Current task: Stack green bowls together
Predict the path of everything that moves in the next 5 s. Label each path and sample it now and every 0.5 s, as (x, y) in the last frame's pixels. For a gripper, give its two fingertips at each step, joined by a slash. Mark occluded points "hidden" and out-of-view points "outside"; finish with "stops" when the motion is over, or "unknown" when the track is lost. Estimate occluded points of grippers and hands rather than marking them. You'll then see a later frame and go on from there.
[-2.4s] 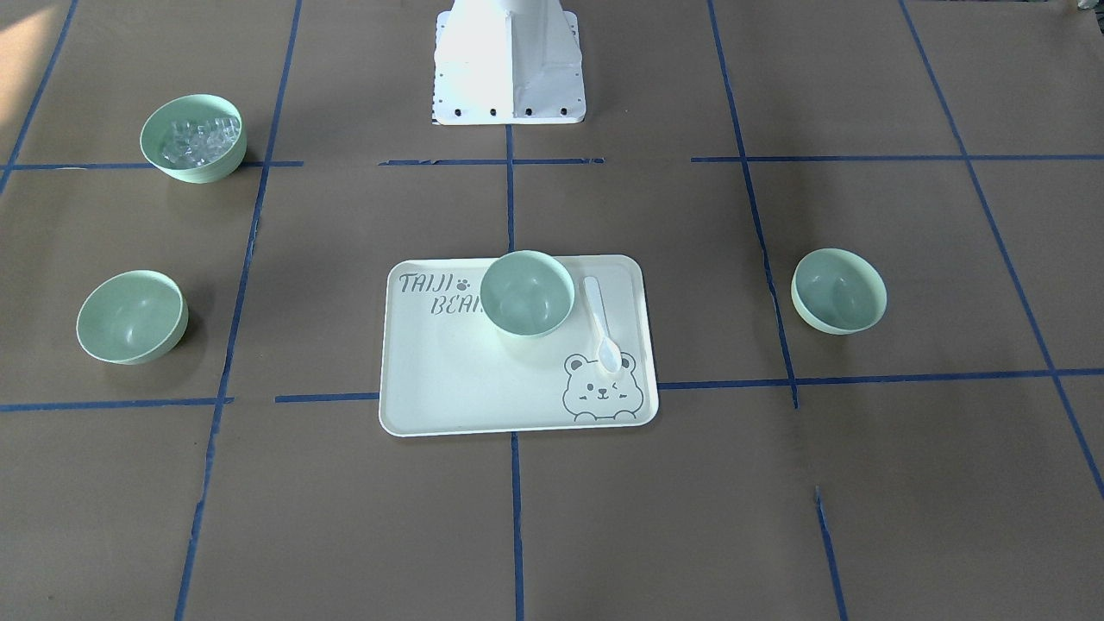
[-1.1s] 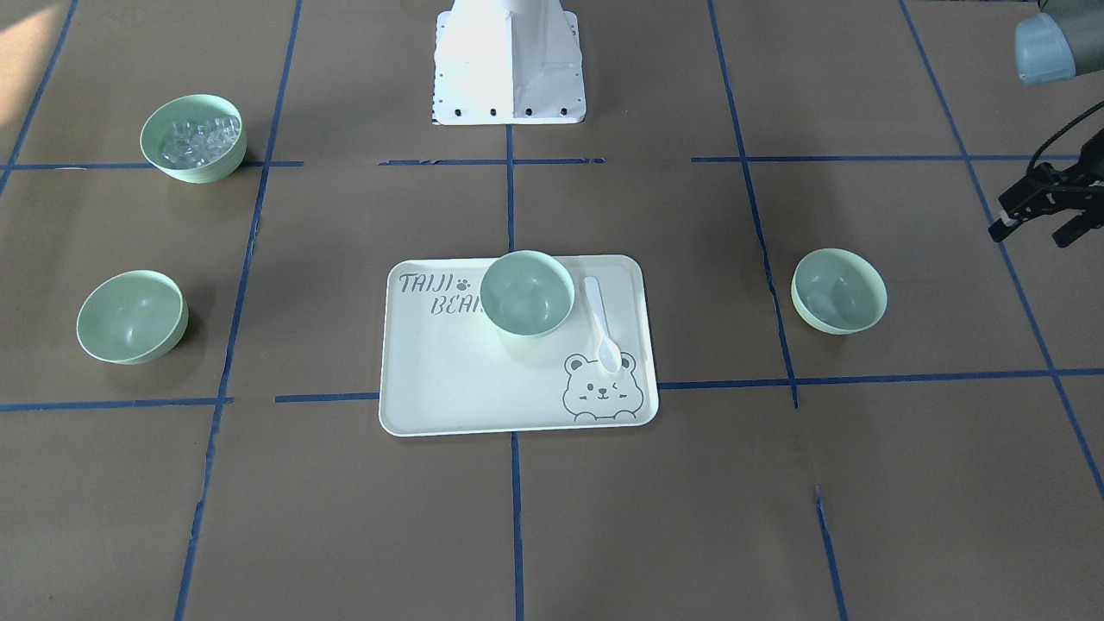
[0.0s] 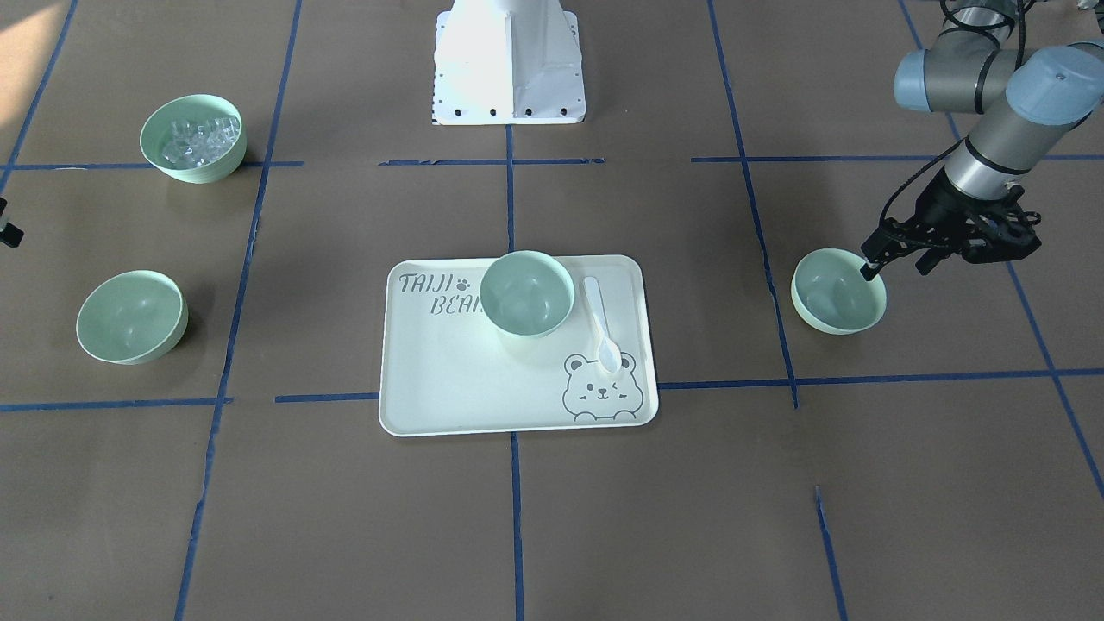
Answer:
empty green bowl: (838, 291) (838, 291) (837, 284) (836, 276) (815, 282) (750, 296) (643, 289) (535, 279) (530, 284) stops
empty green bowl: (131, 317) (131, 317) (131, 317) (131, 317) (131, 317) (131, 317) (119, 314) (105, 310) (111, 304) (130, 297) (252, 283)
robot's left gripper: (917, 273)/(866, 277) (891, 277)/(844, 283) (878, 285)/(854, 289) (862, 281)/(860, 281) (853, 278)/(851, 278) (787, 287)/(784, 288) (656, 280)/(653, 281) (576, 267)/(573, 268) (564, 266)/(561, 268) (591, 265)/(560, 279) (654, 271)/(600, 287)
robot's right gripper: (19, 242)/outside (93, 270)/(29, 276) (120, 278)/(57, 284) (120, 294)/(56, 299) (114, 313)/(49, 315) (111, 317)/(63, 320) (100, 317)/(96, 317) (74, 315)/(71, 315) (68, 318)/(65, 318) (91, 306)/(88, 307) (218, 291)/(215, 291)

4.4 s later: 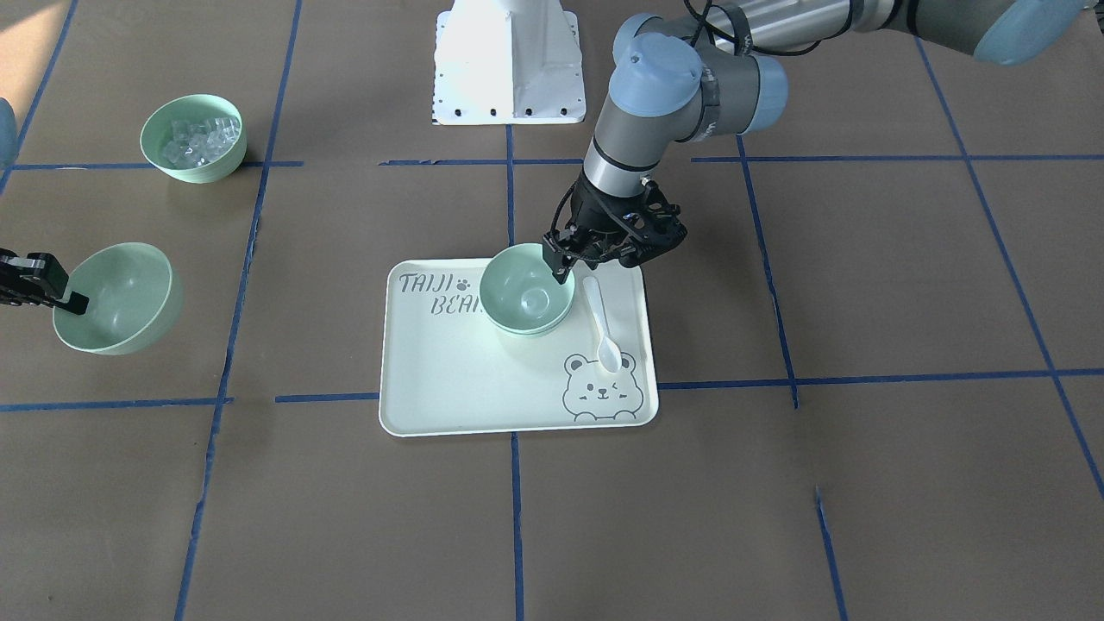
empty green bowl: (116, 298) (239, 284) (336, 276) (431, 269) (526, 262) (526, 273) (523, 283) stops
robot's left gripper: (588, 267)/(561, 279) (644, 268)/(591, 285) (751, 293)/(691, 305) (892, 310)/(825, 318) (980, 310)/(909, 316) (985, 310)/(914, 316) (987, 311)/(916, 317) (1052, 291)/(979, 290) outside/(1096, 250) outside outside
robot's right gripper: (86, 307)/(83, 308) (193, 294)/(190, 295) (397, 259)/(394, 259) (475, 254)/(472, 254) (486, 268)/(483, 268) (493, 270)/(469, 271) (467, 274)/(403, 277) (301, 271)/(227, 281) (68, 263)/outside outside outside

